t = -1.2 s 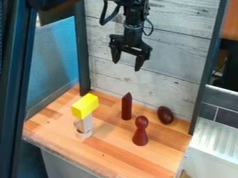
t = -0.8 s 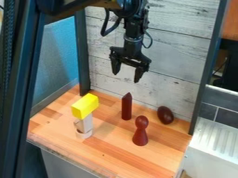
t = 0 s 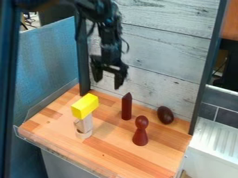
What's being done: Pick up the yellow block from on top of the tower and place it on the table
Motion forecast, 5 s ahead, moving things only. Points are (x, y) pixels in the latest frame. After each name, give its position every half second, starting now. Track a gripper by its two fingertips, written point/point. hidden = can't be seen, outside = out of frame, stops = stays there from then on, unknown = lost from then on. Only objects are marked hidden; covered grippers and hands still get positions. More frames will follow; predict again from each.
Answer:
yellow block: (85, 106) (85, 106) (85, 106) (85, 106) (86, 106) (87, 107) (92, 109) (102, 114) (112, 119) (106, 140) (110, 149)
black robot gripper: (97, 82)/(116, 89) (88, 81)/(106, 88) (81, 87)/(98, 95) (74, 95)/(92, 104) (75, 98)/(91, 107) (78, 100)/(91, 107) (84, 103)/(96, 109) (95, 108)/(107, 115) (105, 113)/(118, 120) (99, 135)/(113, 143) (103, 143)/(117, 152)

